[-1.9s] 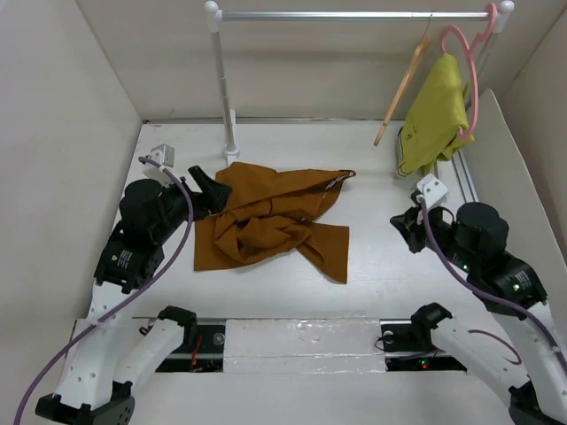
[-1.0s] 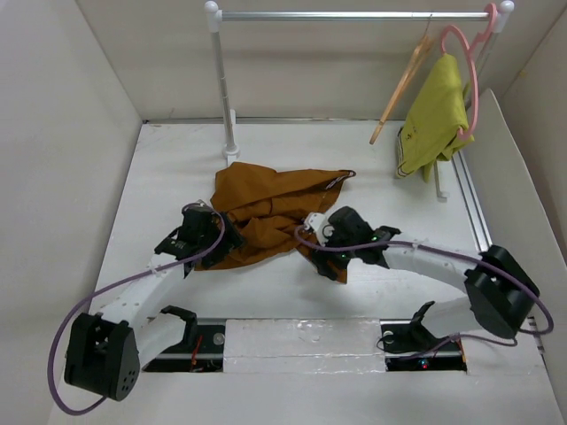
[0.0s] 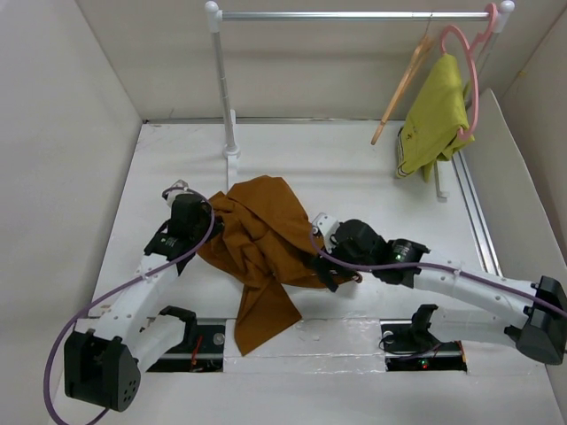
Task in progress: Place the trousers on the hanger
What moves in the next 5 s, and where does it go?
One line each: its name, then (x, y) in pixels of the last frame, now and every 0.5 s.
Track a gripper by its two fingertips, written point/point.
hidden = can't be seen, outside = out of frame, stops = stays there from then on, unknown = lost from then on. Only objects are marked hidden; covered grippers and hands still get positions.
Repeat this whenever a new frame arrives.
brown trousers: (267, 249) (264, 235) (265, 190) (292, 219) (291, 235) (286, 238) (289, 238) (297, 235) (305, 233) stops
robot's left gripper: (219, 223)/(220, 221) (196, 180)/(198, 179) (180, 173)/(182, 172) (236, 233)/(238, 233) (241, 223)/(243, 222) (241, 219)/(243, 218) (264, 257)/(278, 257) (242, 211)/(269, 206) (203, 233)/(224, 219) (208, 223)/(227, 217) (221, 227)/(223, 227)
robot's right gripper: (319, 276)/(336, 253) (315, 230)/(315, 230) (398, 167)/(398, 167) (415, 175)/(415, 175) (403, 189)/(426, 185) (364, 259)/(382, 251) (353, 256)/(375, 253) (354, 275)/(364, 273) (407, 235)/(415, 238) (351, 254)/(368, 244) (276, 270)/(284, 243)

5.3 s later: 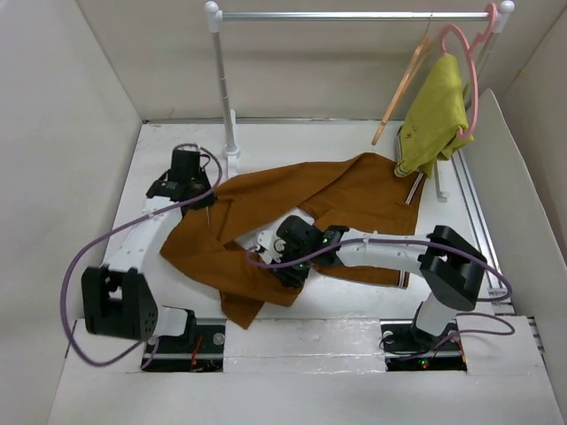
brown trousers: (305, 231) (303, 232) (301, 234) (299, 238) (300, 237) (315, 243) (332, 251) (332, 251) (331, 251) (326, 248) (317, 244)
robot's left gripper: (210, 200)/(212, 200) (184, 163)/(186, 162) (161, 140)/(189, 132) (202, 179)/(231, 170) (284, 240)/(312, 244) (297, 269)/(319, 276) (216, 214)/(242, 201) (189, 242)/(197, 215) (198, 228)/(200, 213) (180, 183)/(181, 181) (161, 161)/(162, 159)
robot's right gripper: (284, 285)/(287, 275) (308, 312)/(308, 312) (300, 299)/(305, 276) (395, 230)/(422, 234) (391, 254)/(404, 258) (438, 247)/(439, 248) (432, 234)/(443, 237) (367, 263)/(382, 256) (341, 270)/(354, 259) (345, 271)/(359, 262) (353, 274)/(368, 266)

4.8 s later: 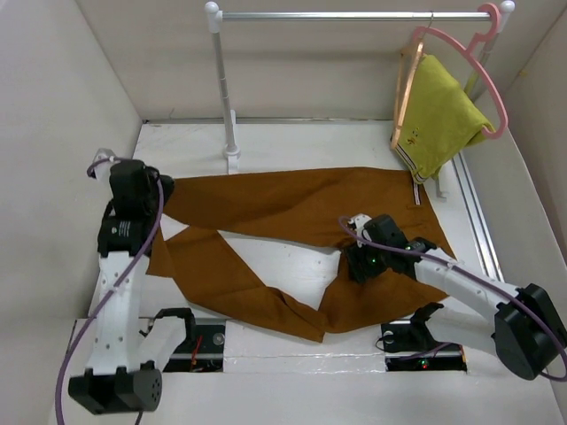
brown trousers: (319, 244) (315, 243) (313, 243) (313, 243) (308, 244) (326, 246) (343, 243) (343, 243) (343, 243) (339, 241) (332, 238)
robot's left gripper: (168, 178)/(169, 176) (155, 159)/(172, 143) (261, 181)/(282, 178) (313, 246)/(339, 252) (313, 255)/(336, 260) (311, 254)/(333, 260) (247, 206)/(271, 201) (206, 219)/(223, 213) (209, 214)/(223, 211) (198, 188)/(200, 187) (153, 161)/(176, 149)
robot's right gripper: (350, 276)/(365, 267) (355, 262)/(371, 253) (403, 228)/(423, 232) (428, 214)/(448, 223) (413, 217)/(416, 218) (450, 221)/(450, 221) (453, 200)/(472, 209) (357, 235)/(366, 233) (324, 251)/(333, 244) (317, 250)/(326, 243) (314, 255)/(319, 249)

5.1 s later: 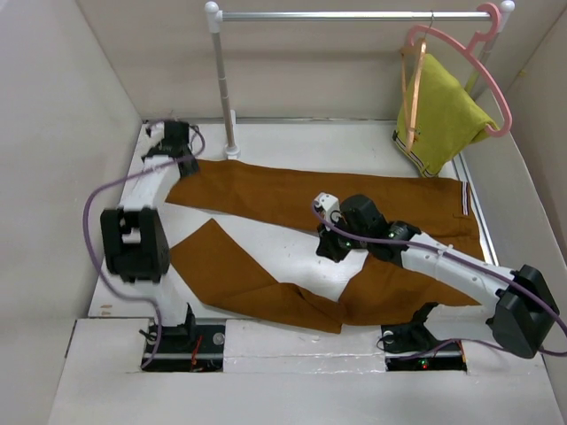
brown trousers: (330, 237) (330, 237) (330, 237) (330, 237) (329, 236) (329, 236) (329, 236) (329, 236) (329, 234) (329, 227) (325, 227)
robot's left gripper: (166, 184)/(188, 174) (182, 240)/(202, 219) (165, 160)/(185, 138) (162, 167)/(184, 148) (152, 168)/(177, 151) (180, 212)/(201, 201) (217, 223)/(231, 218) (231, 265)/(249, 264) (233, 251)/(235, 251) (200, 158)/(202, 158) (126, 228)/(131, 223)
robot's right gripper: (316, 252)/(316, 252) (295, 279)/(300, 261) (227, 308)/(226, 288) (225, 304)/(225, 304) (237, 231)/(241, 219) (265, 230)/(265, 230) (254, 266)/(257, 256) (313, 238)/(320, 227) (327, 239)/(335, 228) (332, 238)/(340, 227) (335, 250)/(343, 239)

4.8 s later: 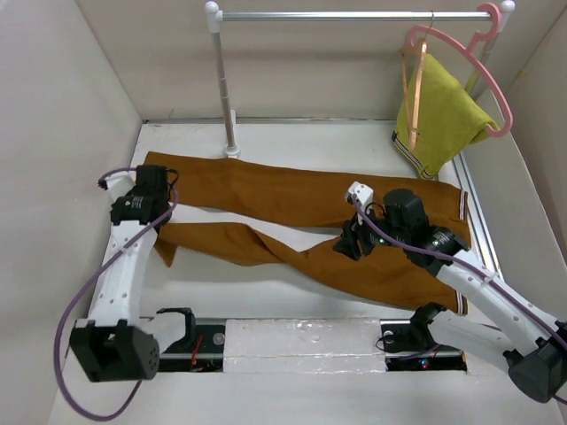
brown trousers: (326, 227) (322, 227) (321, 229) (321, 229) (321, 229) (319, 229) (314, 228) (312, 234) stops
robot's left gripper: (135, 229)/(137, 227) (131, 232)/(138, 221) (131, 232)/(147, 208) (146, 229)/(165, 211) (150, 219)/(168, 199) (154, 217)/(172, 200) (147, 198)/(165, 182) (146, 222)/(167, 208) (159, 245)/(177, 235) (167, 237)/(169, 236) (130, 189)/(131, 188)
robot's right gripper: (332, 246)/(340, 236) (339, 253)/(350, 240) (321, 293)/(328, 276) (337, 283)/(337, 283) (265, 259)/(271, 240) (240, 266)/(240, 266) (254, 259)/(254, 256) (277, 313)/(276, 289) (289, 267)/(295, 243) (330, 227)/(344, 209) (381, 226)/(401, 220)

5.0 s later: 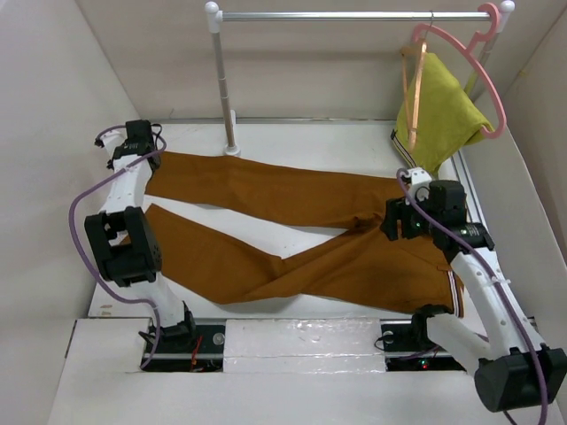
robot's left gripper: (130, 189)/(131, 188) (162, 212)/(177, 201) (164, 230)/(181, 217) (170, 218)/(172, 216) (150, 217)/(151, 216) (149, 209)/(150, 207) (152, 220)/(153, 219) (140, 211)/(150, 199) (136, 232)/(137, 230) (126, 272)/(133, 255) (132, 264)/(133, 260)
robot's right gripper: (381, 226)/(401, 220) (398, 226)/(417, 226) (383, 233)/(400, 231) (388, 228)/(405, 227) (437, 215)/(457, 225) (453, 226)/(462, 233) (463, 188)/(472, 193) (412, 208)/(424, 213) (364, 250)/(364, 250) (348, 260)/(355, 253) (351, 257)/(360, 250)

